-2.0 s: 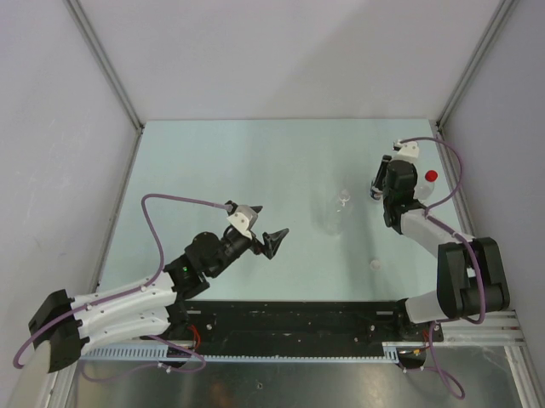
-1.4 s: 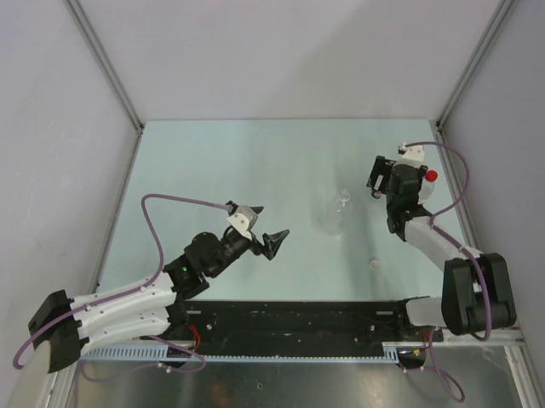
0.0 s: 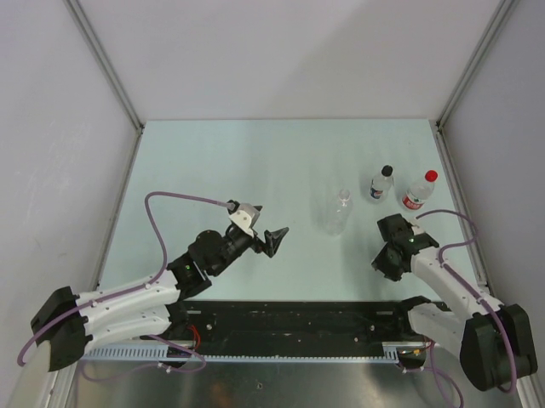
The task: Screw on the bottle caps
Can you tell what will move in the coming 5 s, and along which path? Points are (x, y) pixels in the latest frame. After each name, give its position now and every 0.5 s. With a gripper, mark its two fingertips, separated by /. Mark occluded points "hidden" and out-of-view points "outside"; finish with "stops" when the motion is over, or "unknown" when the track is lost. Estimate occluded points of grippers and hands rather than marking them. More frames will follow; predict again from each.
white bottle cap with blue top: (375, 264) (371, 257) (370, 254) (369, 252) (351, 250) (321, 249) (307, 249) (308, 250) (307, 250) (306, 248) (297, 231)
robot's left gripper: (263, 207)/(287, 226) (263, 207)/(287, 227) (266, 209)/(289, 229) (267, 210)/(290, 231) (270, 213)/(292, 233) (303, 220)/(308, 248) (310, 242)/(305, 266) (313, 249)/(309, 260) (311, 249)/(309, 257) (310, 248)/(308, 255) (299, 227)/(301, 235)
robot's right gripper: (378, 269)/(386, 274) (378, 263)/(382, 266) (373, 252)/(379, 255) (372, 253)/(376, 255) (358, 241)/(358, 241) (312, 232)/(312, 232) (308, 241)/(308, 241) (307, 242)/(307, 242) (306, 243)/(306, 242) (308, 242)/(308, 229) (327, 199)/(344, 191)

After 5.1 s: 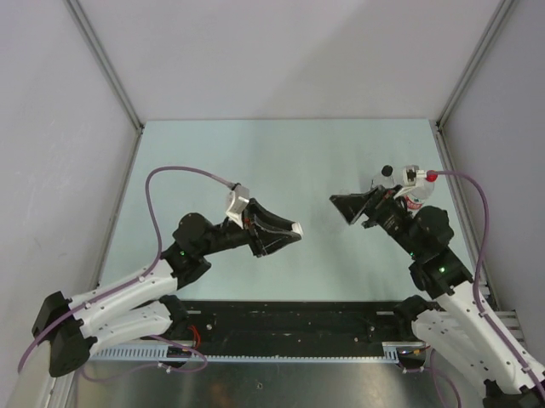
clear unlabeled plastic bottle: (338, 214) (338, 214) (338, 214) (338, 214) (339, 213) (340, 213) (338, 213) (332, 213) (323, 224) (313, 235) (308, 242)
robot's left gripper: (298, 226)/(300, 234) (295, 225)/(298, 232) (292, 225)/(296, 232) (293, 225)/(297, 233) (291, 224)/(295, 232) (291, 223)/(295, 231) (292, 224)/(295, 232) (292, 224)/(295, 232) (298, 190)/(301, 201) (294, 206)/(292, 217) (277, 236)/(274, 246)
robot's right gripper: (331, 196)/(349, 194) (339, 221)/(364, 216) (333, 227)/(359, 218) (327, 231)/(352, 221) (324, 230)/(347, 219) (324, 224)/(349, 213) (323, 216)/(346, 206) (322, 216)/(338, 206) (314, 213)/(331, 198) (309, 246)/(322, 228) (309, 250)/(318, 231)

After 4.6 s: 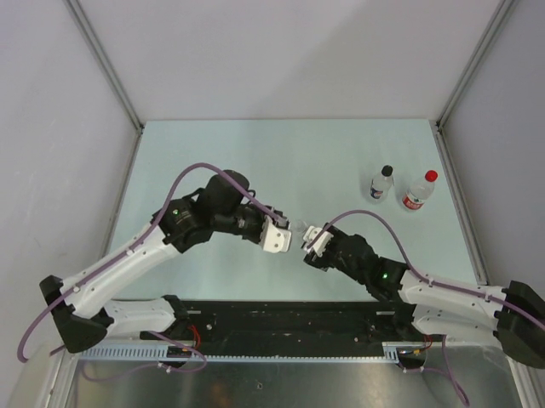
clear unlabeled plastic bottle: (310, 238) (307, 244) (304, 250) (303, 254) (304, 256) (306, 261) (307, 261) (307, 258) (307, 252) (307, 241) (312, 226)
white bottle cap with blue top: hidden hidden hidden hidden hidden hidden hidden hidden hidden (287, 230) (303, 209)
robot's left gripper: (286, 220)/(283, 230) (280, 237)/(276, 247) (278, 235)/(276, 245) (279, 239)/(277, 249) (279, 246)/(277, 256) (278, 252)/(274, 262) (277, 249)/(272, 259) (280, 248)/(275, 258) (290, 229)/(280, 259) (294, 213)/(285, 252) (305, 181)/(309, 226)
robot's right gripper: (310, 249)/(321, 230) (305, 253)/(314, 234) (306, 258)/(313, 238) (304, 258)/(310, 238) (309, 264)/(313, 244) (310, 268)/(312, 248) (305, 265)/(309, 245) (302, 264)/(307, 244) (293, 260)/(298, 240) (292, 248)/(300, 228) (300, 232)/(313, 214)

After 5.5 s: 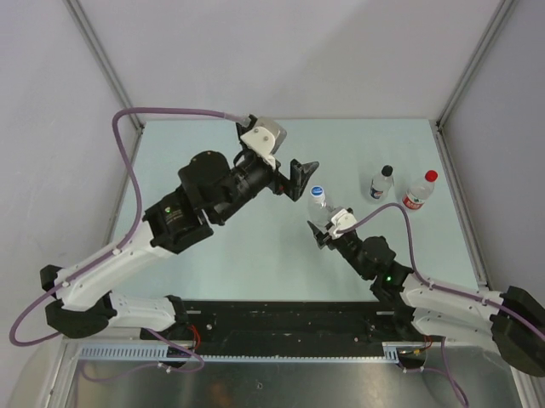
clear unlabeled plastic bottle: (321, 213) (321, 214) (321, 214) (320, 215) (320, 216) (320, 227) (322, 243) (321, 252) (322, 249) (324, 236) (325, 226)
white bottle cap with blue top: (317, 192) (317, 193) hidden hidden hidden hidden (322, 226) (321, 236) (323, 233) (330, 221) (333, 210)
robot's left gripper: (285, 135)/(318, 161) (291, 163)/(320, 177) (305, 177)/(325, 186) (309, 185)/(323, 192) (312, 189)/(321, 194) (316, 199)/(324, 205) (329, 227)/(330, 237) (326, 233)/(323, 245) (326, 231)/(323, 242) (326, 222)/(323, 246) (310, 208)/(318, 240)
robot's right gripper: (309, 220)/(325, 206) (307, 220)/(324, 207) (307, 221)/(323, 208) (306, 221)/(323, 208) (306, 222)/(322, 209) (304, 231)/(318, 215) (303, 257)/(308, 237) (305, 269)/(308, 248) (305, 266)/(308, 245) (305, 254)/(310, 233) (308, 227)/(320, 209)

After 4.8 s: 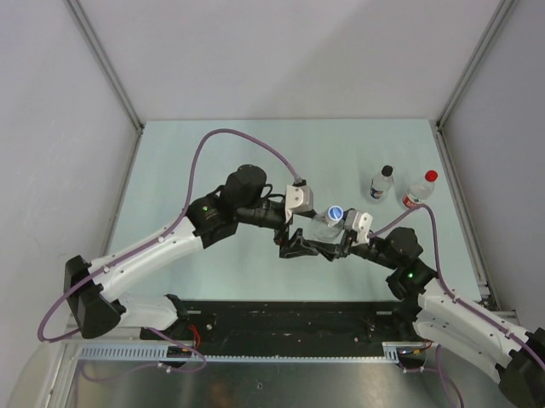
clear unlabeled plastic bottle: (325, 228) (323, 221) (320, 214) stops
white bottle cap with blue top: (335, 213) (328, 202) (320, 191) hidden hidden hidden hidden hidden hidden (315, 193) (315, 193)
robot's left gripper: (318, 218)/(319, 251) (287, 181)/(312, 201) (301, 180)/(326, 193) (310, 183)/(326, 190) (309, 183)/(325, 189) (312, 186)/(322, 190) (311, 189)/(323, 195) stops
robot's right gripper: (305, 237)/(314, 217) (308, 221)/(323, 208) stops

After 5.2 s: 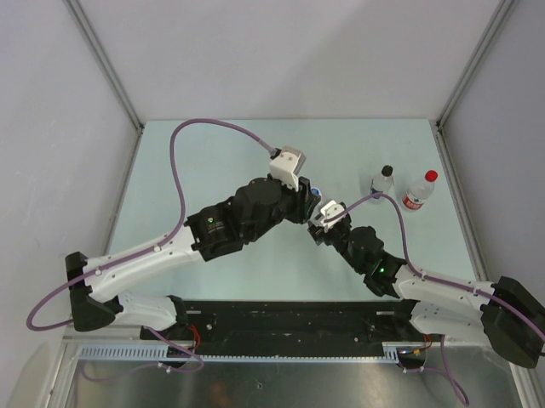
clear unlabeled plastic bottle: (318, 214) (319, 214) (323, 218) (319, 220) (315, 225) (307, 225) (282, 208) hidden (267, 220) stops
robot's left gripper: (308, 191)/(320, 196) (313, 192)/(319, 195) (323, 200)/(329, 204) (288, 194)/(316, 212) (296, 200)/(317, 218) (312, 212)/(315, 214) (278, 193)/(285, 195) (264, 196)/(272, 197) (261, 198)/(274, 199) (252, 201)/(282, 203) (243, 197)/(274, 198)
robot's right gripper: (308, 218)/(323, 205) (308, 217)/(324, 205) (315, 221)/(330, 207) (309, 227)/(322, 212) (301, 236)/(312, 219) (299, 243)/(309, 225) (316, 227)/(341, 211) (349, 228)/(377, 229) (358, 246)/(379, 250) (357, 255)/(376, 260) (366, 263)/(373, 265)

